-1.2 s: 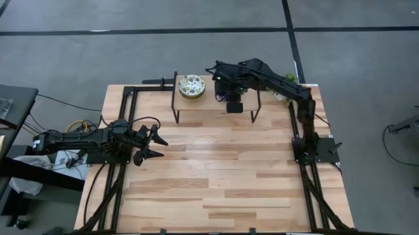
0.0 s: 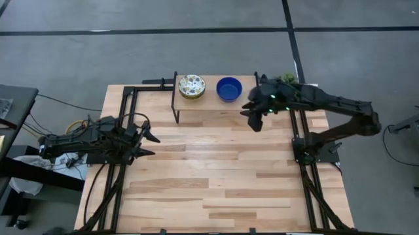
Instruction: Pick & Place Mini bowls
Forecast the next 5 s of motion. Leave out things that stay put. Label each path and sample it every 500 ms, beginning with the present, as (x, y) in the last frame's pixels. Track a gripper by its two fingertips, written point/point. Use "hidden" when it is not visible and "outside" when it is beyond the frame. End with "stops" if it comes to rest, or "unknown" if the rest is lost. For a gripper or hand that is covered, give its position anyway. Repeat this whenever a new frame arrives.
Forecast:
robot's right gripper: (240, 113)/(241, 109) (248, 123)/(249, 119) (259, 124)/(260, 120) (267, 123)/(268, 120) (264, 139)/(263, 135) stops

